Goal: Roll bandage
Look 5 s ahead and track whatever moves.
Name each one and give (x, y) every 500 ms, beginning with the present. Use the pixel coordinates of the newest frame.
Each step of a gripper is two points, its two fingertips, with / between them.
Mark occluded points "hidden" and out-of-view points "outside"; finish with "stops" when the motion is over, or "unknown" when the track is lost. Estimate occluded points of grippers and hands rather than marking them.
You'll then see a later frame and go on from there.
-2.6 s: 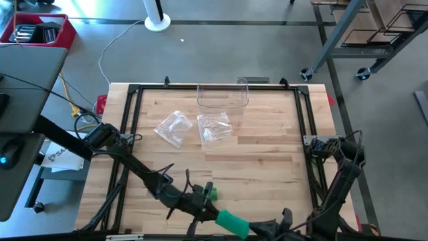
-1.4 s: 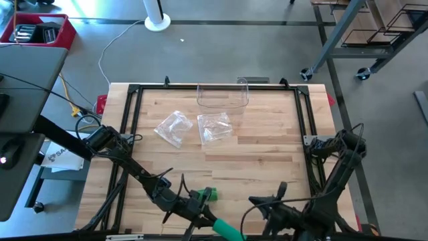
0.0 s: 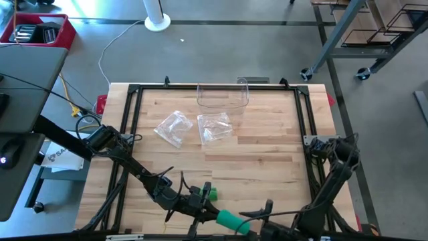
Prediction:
teal bandage roll: (233, 222) (231, 225) (230, 227) (228, 227) (226, 226) (227, 228) (231, 231) (225, 228) (223, 228) (226, 215) (227, 215)
robot's left gripper: (226, 218)/(226, 218) (225, 218)/(225, 218) (223, 226)/(223, 226) (225, 222)/(225, 222) (221, 230)/(221, 230) (217, 236)/(217, 236) (220, 229)/(220, 229) (214, 238)/(214, 238) (212, 232)/(212, 232) (218, 210)/(218, 210) (219, 210)/(219, 210)
robot's right gripper: (236, 226)/(239, 214) (237, 219)/(237, 218) (240, 217)/(240, 217) (231, 234)/(231, 234) (228, 214)/(228, 214) (235, 213)/(235, 213) (238, 226)/(238, 226) (235, 212)/(235, 212) (230, 219)/(230, 219) stops

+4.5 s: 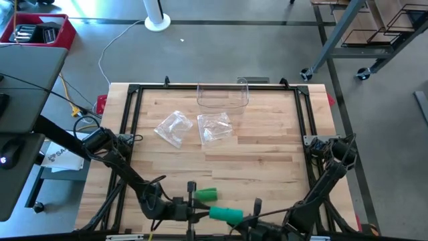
teal bandage roll: (226, 215) (227, 215) (227, 209) (226, 211) (226, 207) (224, 208) (223, 206) (222, 205) (222, 202) (228, 198) (233, 194)
robot's left gripper: (218, 210)/(218, 210) (219, 210)/(219, 210) (219, 209)/(219, 209) (219, 209)/(219, 209) (220, 206)/(220, 206) (219, 206)/(219, 206) (218, 206)/(218, 207) (217, 204)/(217, 207) (214, 201)/(213, 206) (201, 188)/(201, 194) (201, 187)/(202, 193)
robot's right gripper: (227, 223)/(227, 223) (227, 221)/(227, 221) (232, 215)/(234, 209) (236, 228)/(236, 216) (224, 216)/(223, 202) (227, 222)/(223, 209) (224, 217)/(220, 204) (223, 215)/(220, 204) (222, 207)/(221, 205) (228, 210)/(227, 208) (232, 195)/(231, 192)

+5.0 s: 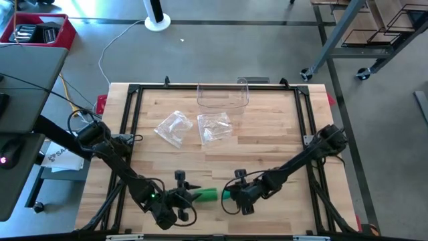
clear plastic bag: (215, 127) (215, 127) (215, 127) (216, 129) (223, 139) (231, 149) (238, 159) (245, 177) (249, 206) (257, 220) (256, 218)
robot's left gripper: (201, 187)/(202, 193) (201, 187)/(202, 193) (205, 172)/(207, 177) (205, 132)/(207, 136) (222, 151)/(224, 155) (207, 160)/(210, 164) (203, 173)/(205, 178) (205, 180)/(207, 185) (227, 197)/(226, 204) (228, 211)/(226, 218) (232, 203)/(230, 211)
robot's right gripper: (232, 195)/(231, 192) (233, 199)/(231, 189) (235, 195)/(234, 184) (248, 169)/(250, 159) (238, 171)/(239, 161) (228, 174)/(227, 164) (231, 167)/(231, 167) (248, 181)/(248, 181) (266, 223)/(266, 223) (276, 234)/(276, 234) (275, 232)/(275, 232)

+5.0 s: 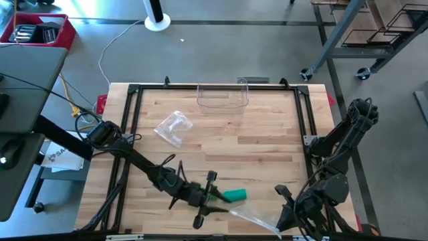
clear plastic bag: (256, 218) (257, 218) (255, 217) (252, 215) (252, 216) (249, 207) (246, 199) (242, 195) (238, 196) (234, 197) (230, 199)
robot's left gripper: (232, 203)/(230, 211) (235, 195)/(233, 204) (230, 202)/(226, 216) (230, 206)/(229, 213) (229, 207)/(228, 211) (228, 211)/(228, 211) (231, 200)/(231, 200) (222, 186)/(222, 186) (218, 185)/(218, 185) (222, 189)/(222, 190) (222, 190)/(222, 191)
robot's right gripper: (275, 232)/(275, 232) (276, 232)/(276, 232) (274, 231)/(274, 231) (271, 228)/(271, 228) (271, 228)/(271, 228) (271, 227)/(271, 227) (259, 211)/(259, 211) (253, 189)/(253, 178) (255, 181)/(256, 170) (225, 195)/(224, 186) (223, 195)/(222, 190)

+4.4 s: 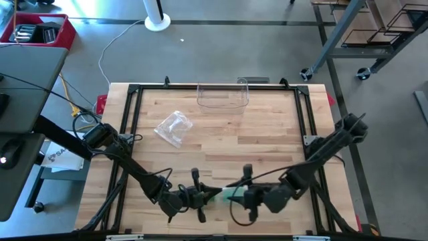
clear plastic bag: (235, 197) (230, 199) (226, 200) (224, 200) (224, 197) stops
robot's right gripper: (228, 198)/(227, 187) (223, 195)/(222, 190) (222, 193)/(222, 193) (227, 191)/(227, 191) (241, 191)/(241, 191) (241, 191)/(240, 190) (233, 190)/(232, 183) (235, 188)/(235, 188) (238, 192)/(237, 188) (232, 191)/(231, 185) (235, 189)/(234, 187)

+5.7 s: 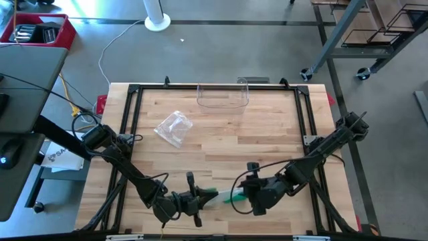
clear plastic bag: (224, 195) (226, 193) (227, 191) (229, 190) (228, 193) (226, 193) (222, 192) (218, 191) (217, 192) (220, 192) (217, 190)
robot's right gripper: (239, 193)/(238, 188) (236, 190)/(236, 188) (241, 186)/(241, 186) (235, 192)/(234, 187) (230, 185)/(230, 178) (227, 190)/(226, 183) (226, 191)/(225, 184) (223, 190)/(221, 182) (223, 191)/(222, 183) stops

